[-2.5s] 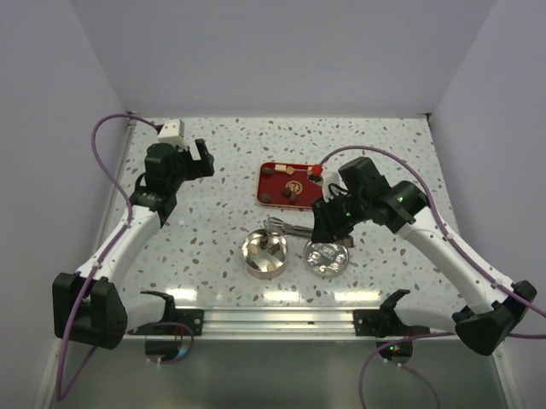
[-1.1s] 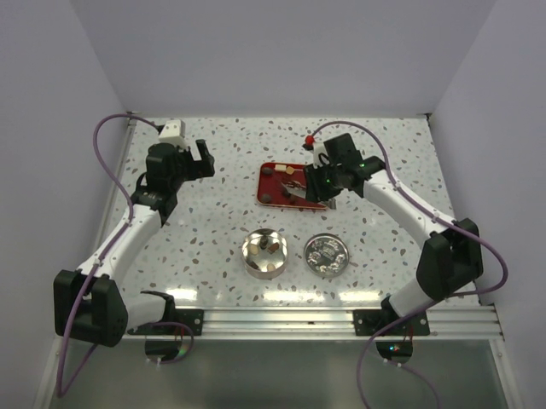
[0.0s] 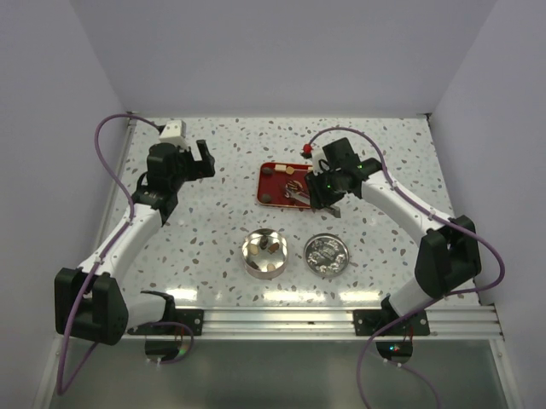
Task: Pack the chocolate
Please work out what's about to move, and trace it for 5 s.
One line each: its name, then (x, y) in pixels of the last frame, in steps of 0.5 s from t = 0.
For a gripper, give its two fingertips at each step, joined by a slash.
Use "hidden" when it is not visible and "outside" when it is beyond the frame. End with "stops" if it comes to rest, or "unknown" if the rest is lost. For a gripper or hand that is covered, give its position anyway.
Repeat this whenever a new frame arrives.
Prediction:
metal tongs: (311, 202) (312, 202) (311, 201) (307, 194) (304, 195) (307, 225) (308, 241) (309, 236) (312, 218) (315, 196) (315, 202)
dark square chocolate: (287, 193) (287, 193) (287, 192) (280, 184) (267, 182) (267, 218) (265, 238) (259, 257) (258, 262) stops
robot's right gripper: (312, 206)/(320, 201) (314, 206)/(322, 201) (312, 204)/(320, 200) (311, 200)/(316, 197) (310, 201)/(315, 197) (309, 235)/(314, 231) (316, 248)/(322, 243) (313, 245)/(320, 239) (306, 224)/(313, 219) (315, 201)/(323, 198) (315, 203)/(323, 200)

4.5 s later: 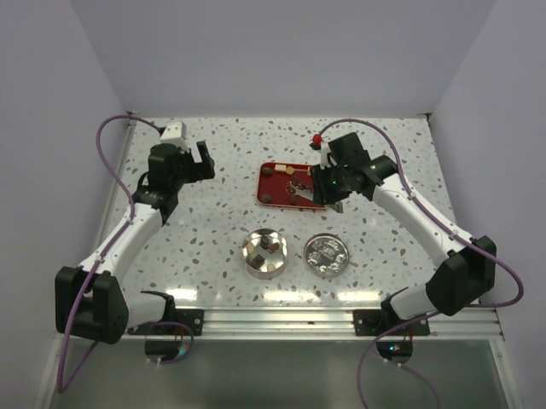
metal tongs: (315, 196) (315, 202) (314, 205) (310, 200) (304, 206) (302, 233) (303, 232) (300, 213) (304, 191) (322, 183) (325, 179)
brown chocolate: (293, 199) (293, 199) (293, 199) (287, 192) (273, 199) (262, 233) (264, 253) stops
robot's right gripper: (315, 201)/(323, 198) (315, 202)/(324, 199) (313, 209)/(321, 206) (314, 207)/(319, 205) (304, 209)/(309, 206) (309, 240)/(313, 237) (309, 244)/(315, 239) (300, 216)/(307, 211) (301, 198)/(309, 195) (323, 188)/(331, 185) (327, 183)/(337, 181)

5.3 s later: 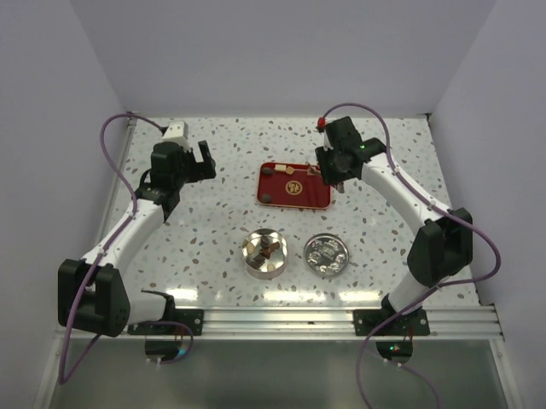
metal tongs: (325, 177) (324, 180) (324, 181) (323, 181) (323, 182) (325, 177) (304, 215) (304, 232) (300, 234) (300, 230) (303, 202)
white chocolate: (311, 170) (311, 170) (311, 170) (311, 170) (311, 169) (308, 164) (273, 208) (266, 228) (251, 247) (248, 251) (248, 251)
robot's right gripper: (325, 181)/(335, 178) (322, 184)/(332, 181) (323, 186)/(333, 184) (321, 185)/(330, 184) (322, 187)/(329, 186) (326, 180)/(334, 178) (309, 220)/(315, 217) (309, 237)/(314, 232) (303, 240)/(310, 234) (305, 237)/(311, 232) (308, 206)/(314, 203)

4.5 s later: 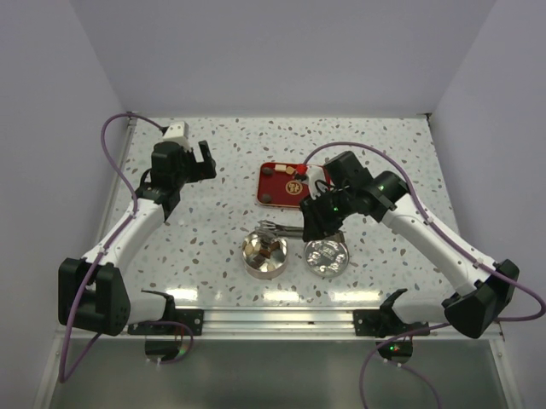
metal tongs: (299, 232) (301, 203) (346, 179) (374, 185) (385, 192) (380, 201) (374, 195) (373, 188) stops
robot's right gripper: (304, 238)/(310, 233) (306, 209)/(313, 206) (342, 184)/(349, 185) (374, 190)/(382, 190) (380, 200)/(389, 201) (375, 211)/(385, 211) (368, 205)/(378, 206) (363, 198)/(385, 201) (350, 186)/(377, 187) (337, 228)/(353, 226) (343, 244)/(354, 243)

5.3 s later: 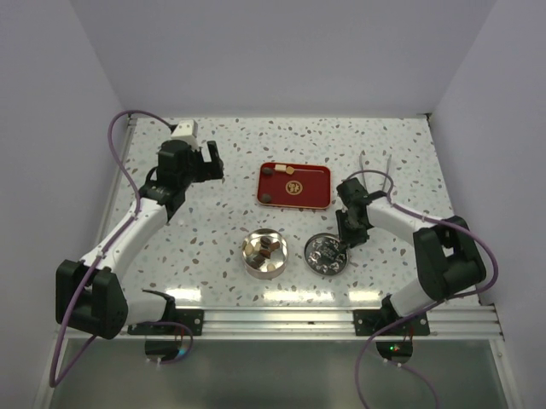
round tin lid: (326, 255) (323, 246) (317, 209) (307, 187) (302, 184) (299, 182) (298, 185) (297, 188) (284, 181) (270, 170) (276, 177)
robot's left gripper: (193, 164)/(222, 162) (195, 163)/(224, 162) (237, 157)/(260, 169) (268, 171)/(279, 190) (277, 174)/(289, 190) (286, 182)/(297, 195) (293, 187)/(296, 191) (293, 187)/(295, 189) (277, 177)/(280, 179) (258, 162)/(261, 166) (270, 176)/(272, 179)
robot's right gripper: (342, 246)/(349, 246) (345, 245)/(345, 245) (344, 200)/(344, 200) (330, 185)/(330, 185) (324, 181)/(324, 181) (322, 178)/(322, 178) (320, 179)/(323, 178) (317, 182)/(324, 181) (316, 180)/(334, 176) (306, 150)/(318, 155) (305, 151)/(312, 162)

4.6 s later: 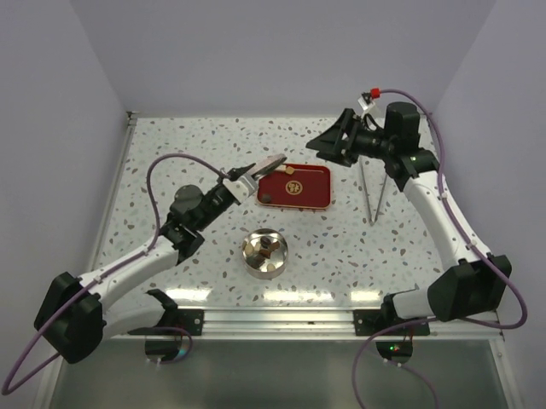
round tin lid: (267, 167) (279, 181) (280, 187) (286, 197) (291, 202) (289, 208) (285, 197) (284, 189) (291, 179) (297, 182) (294, 223)
robot's left gripper: (256, 164)/(259, 167) (268, 175)/(271, 178) (274, 182)/(275, 185) (287, 194)/(288, 197) (292, 199)/(293, 201) (288, 194)/(291, 204) (260, 177)/(280, 197) (247, 175)/(273, 198) (234, 171)/(264, 193) (223, 169)/(254, 187) (237, 186)/(257, 192)
robot's right gripper: (307, 145)/(316, 154) (305, 159)/(314, 170) (304, 171)/(313, 182) (300, 182)/(305, 188) (300, 193)/(304, 198) (298, 198)/(300, 201) (297, 189)/(297, 191) (295, 178)/(295, 181) (300, 166)/(300, 168) (307, 164)/(307, 166) (300, 221)/(300, 224)

